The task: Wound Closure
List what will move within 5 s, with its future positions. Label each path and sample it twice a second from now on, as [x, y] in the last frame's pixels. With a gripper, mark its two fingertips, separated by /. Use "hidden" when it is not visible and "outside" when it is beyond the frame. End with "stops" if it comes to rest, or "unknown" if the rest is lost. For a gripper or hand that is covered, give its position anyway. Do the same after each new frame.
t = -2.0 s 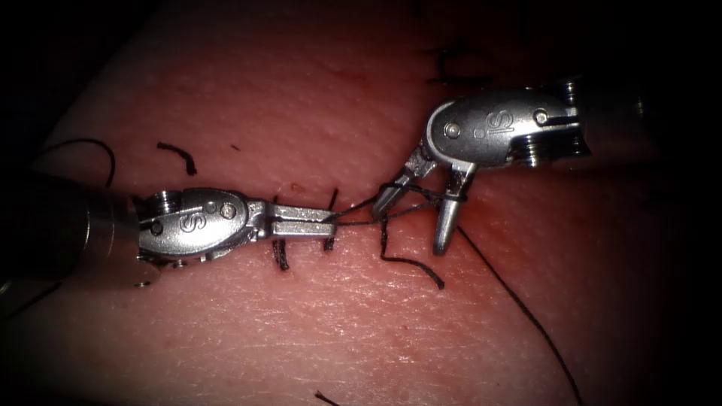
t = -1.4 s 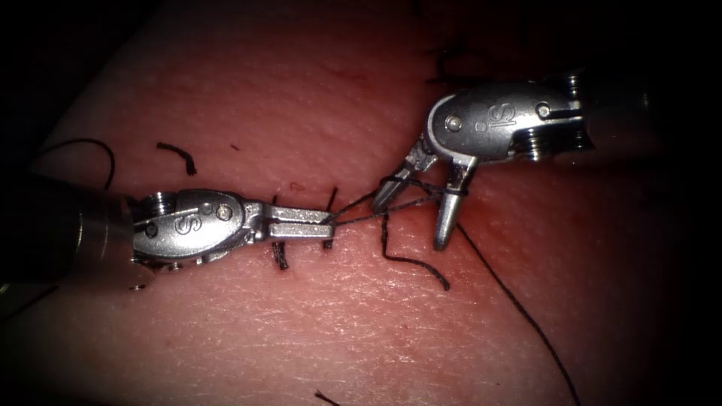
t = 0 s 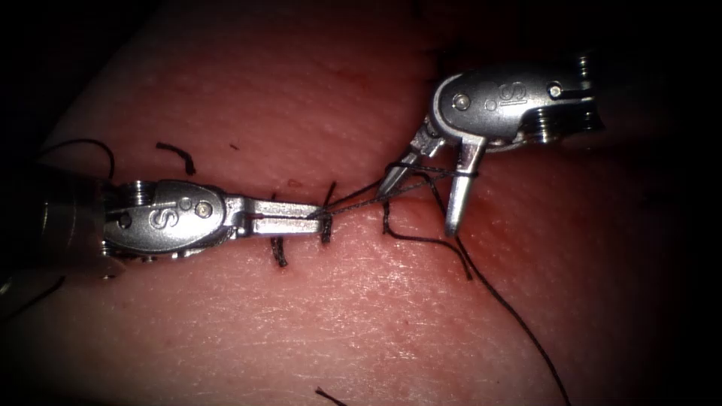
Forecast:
black suture thread: [438, 235] [441, 240] [442, 243] [440, 245] [438, 247] [440, 263] [438, 283] [417, 290] [420, 266] [447, 252] [447, 284]
left gripper: [323, 211]/[320, 228] [338, 221]/[337, 237] [347, 238]/[346, 253] [345, 263]/[344, 278] [343, 289]/[342, 303] [336, 322]/[335, 337] [324, 354]/[324, 369] [311, 357]/[311, 373] [362, 384]/[362, 398] [435, 317]/[434, 332] [414, 358]/[414, 372]
right gripper: [379, 198]/[451, 233] [401, 208]/[451, 231] [410, 204]/[447, 222] [399, 182]/[436, 206] [388, 159]/[425, 189] [381, 156]/[414, 189] [379, 163]/[406, 197] [384, 152]/[415, 196] [403, 151]/[439, 194] [412, 143]/[437, 180] [410, 144]/[435, 184]

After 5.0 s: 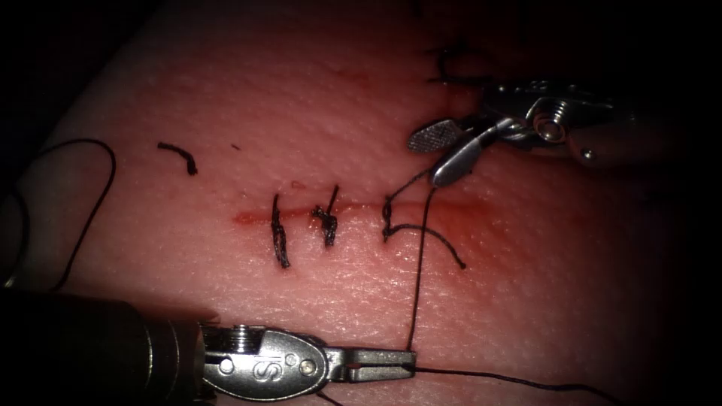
black suture thread: [447, 284] [420, 276] [395, 280] [459, 238] [468, 221] [465, 243] [454, 229] [464, 222] [474, 221] [479, 217] [485, 216]
left gripper: [414, 358]/[414, 372] [402, 404]/[402, 404] [333, 361]/[332, 381] [333, 217]/[332, 235] [349, 188]/[348, 205] [360, 222]/[359, 239] [377, 237]/[377, 253] [377, 217]/[376, 231] [387, 213]/[386, 228] [387, 205]/[386, 219] [389, 194]/[388, 209]
right gripper: [410, 144]/[435, 184] [406, 111]/[433, 158] [430, 143]/[433, 151] [434, 211]/[439, 221] [382, 234]/[387, 244] [334, 181]/[337, 190] [337, 124]/[340, 136] [359, 135]/[366, 147] [407, 150]/[416, 162] [413, 189]/[425, 201] [409, 207]/[432, 223]

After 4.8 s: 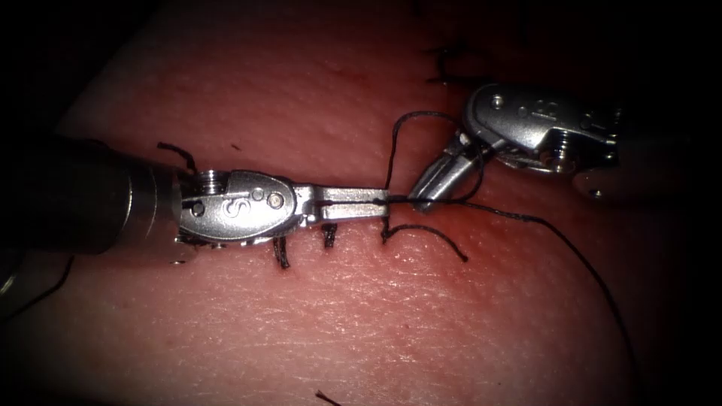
black suture thread: [483, 212] [489, 221] [494, 229] [493, 228] [492, 229] [488, 236] [453, 273] [388, 262] [381, 276] stops
left gripper: [388, 195]/[387, 210] [389, 193]/[389, 208] [390, 190]/[390, 206] [390, 188]/[390, 204] [390, 191]/[390, 206] [385, 206]/[385, 221] [372, 286]/[372, 302] [347, 401]/[345, 404] outside outside outside
right gripper: [411, 198]/[422, 209] [407, 219]/[447, 245] [406, 236]/[468, 275] [413, 243]/[475, 279] [423, 257]/[459, 277] [426, 253]/[435, 259] [419, 225]/[428, 231] [402, 185]/[412, 193] [386, 177]/[396, 185] [371, 168]/[379, 177] [360, 160]/[366, 168]

